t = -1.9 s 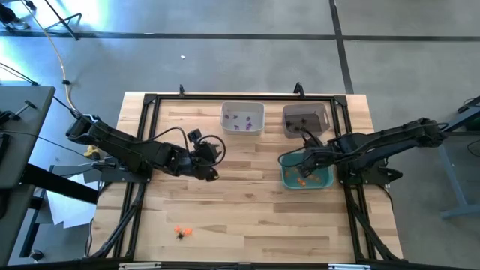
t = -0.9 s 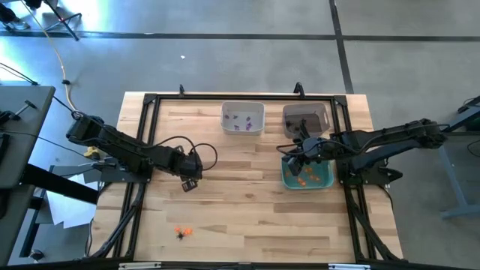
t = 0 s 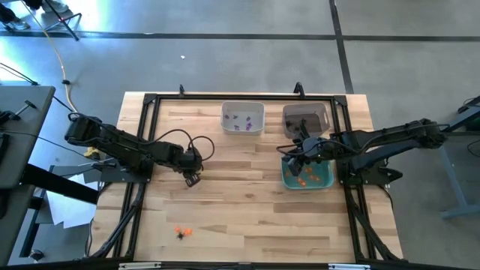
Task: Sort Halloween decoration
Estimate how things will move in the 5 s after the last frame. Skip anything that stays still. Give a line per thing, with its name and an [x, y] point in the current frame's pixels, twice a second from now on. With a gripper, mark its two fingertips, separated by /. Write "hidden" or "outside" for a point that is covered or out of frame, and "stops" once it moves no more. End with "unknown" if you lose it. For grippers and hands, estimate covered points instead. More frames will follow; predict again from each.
robot's left gripper: [190, 168]/[192, 172] [191, 172]/[191, 172] [195, 170]/[195, 170] [192, 177]/[192, 178] [191, 171]/[193, 176] [188, 170]/[191, 176] [191, 174]/[191, 174] [193, 173]/[193, 173] [220, 164]/[220, 164] [230, 171]/[230, 171] [232, 170]/[232, 170]
robot's right gripper: [282, 159]/[285, 155] [282, 159]/[285, 154] [282, 155]/[285, 151] [282, 155]/[286, 151] [282, 155]/[285, 151] [282, 155]/[285, 151] [282, 155]/[285, 151] [282, 155]/[285, 151] [261, 156]/[262, 149] [242, 159]/[243, 151] [243, 167]/[242, 159]

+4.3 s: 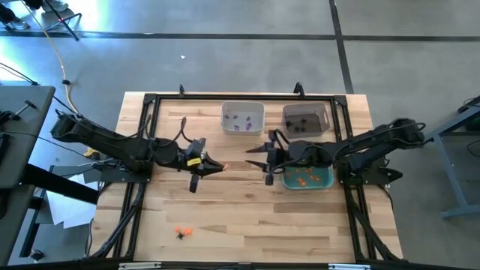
orange toy spider: [226, 167] [231, 167] [234, 168] [235, 169] [237, 170] [236, 170] [234, 170] [235, 170] [235, 170] hidden hidden
robot's left gripper: [225, 169]/[225, 169] [232, 170]/[232, 170] [233, 169]/[233, 169] [236, 172]/[236, 172] [237, 171]/[237, 171] [237, 171]/[237, 171] [237, 171]/[237, 171] [237, 170]/[236, 173] [235, 168]/[234, 176] [231, 169]/[230, 177] [231, 169]/[230, 177]
robot's right gripper: [246, 161]/[247, 153] [243, 167]/[242, 159] [243, 168]/[242, 160] [241, 169]/[240, 161] [240, 172]/[239, 164] [238, 172]/[237, 165] [238, 170]/[238, 170] [238, 170]/[238, 170] [243, 161]/[243, 161] [295, 156]/[295, 156] [311, 169]/[311, 169]

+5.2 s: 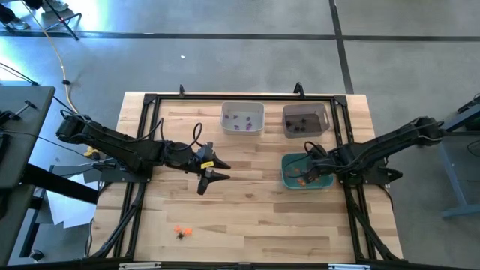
robot's left gripper: [231, 169]/[230, 177] [230, 170]/[229, 178] [197, 169]/[200, 175] [197, 161]/[199, 168] [198, 162]/[199, 169] [198, 167]/[199, 167] [203, 166]/[203, 166] [192, 164]/[193, 166] [193, 164]/[194, 171] [193, 163]/[194, 170] [192, 168]/[192, 168]
robot's right gripper: [310, 170]/[310, 170] [307, 173]/[312, 171] [290, 167]/[292, 164] [279, 161]/[282, 157] stops

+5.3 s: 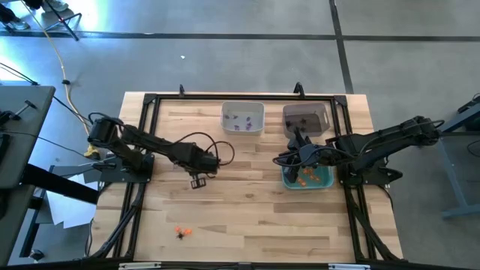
black toy spider: hidden hidden [233, 155] [237, 150] [241, 151] [240, 157] [240, 157] [241, 157] [241, 157] [244, 152] [249, 146]
robot's left gripper: [197, 167]/[197, 167] [210, 160]/[210, 160] [235, 155]/[235, 155] [238, 150]/[238, 150] [242, 152]/[242, 152] [241, 155]/[241, 155] [242, 155]/[242, 155] [242, 155]/[242, 155] [242, 155]/[242, 155] [242, 152]/[243, 158] [237, 144]/[238, 152]
robot's right gripper: [277, 160]/[279, 156] [276, 159]/[279, 155] [248, 157]/[250, 152] [240, 159]/[241, 153] [240, 159]/[241, 153] [240, 156]/[241, 150] [239, 162]/[240, 156] [239, 161]/[239, 156] [239, 159]/[239, 159] [239, 159]/[239, 159] [264, 130]/[264, 130]

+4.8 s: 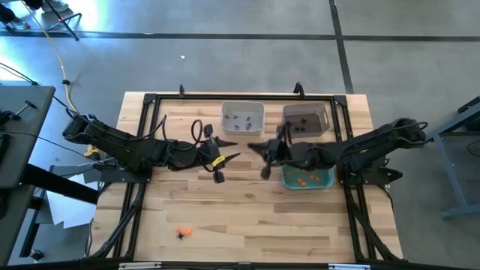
robot's left gripper: [239, 144]/[241, 153] [234, 143]/[236, 150] [229, 144]/[231, 151] [223, 142]/[225, 150] [182, 155]/[186, 160] [167, 163]/[171, 168] [169, 164]/[173, 169] [174, 166]/[178, 170] [175, 163]/[179, 167] stops
robot's right gripper: [247, 146]/[247, 146] [296, 115]/[296, 115] [304, 120]/[304, 120] [301, 125]/[305, 123] [284, 135]/[286, 133] [274, 145]/[276, 143] [271, 145]/[272, 142] stops

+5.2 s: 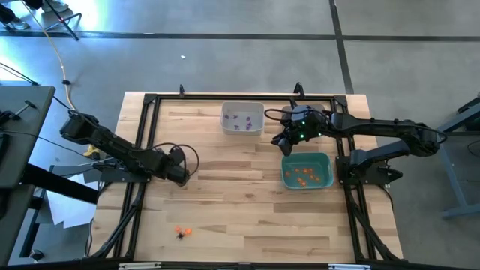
robot's left gripper: [177, 166]/[177, 166] [178, 166]/[178, 166] [177, 170]/[178, 172] [174, 173]/[177, 178] [180, 210]/[182, 214] [177, 215]/[180, 220] [165, 206]/[168, 211] [177, 201]/[178, 207] [179, 223]/[180, 229] [177, 224]/[178, 229] [178, 224]/[178, 224]
robot's right gripper: [271, 143]/[273, 140] [271, 143]/[273, 140] [271, 143]/[273, 140] [271, 141]/[273, 138] [271, 151]/[273, 148] [271, 150]/[273, 146] [271, 149]/[273, 146] [270, 158]/[272, 155] [268, 168]/[270, 164] stops

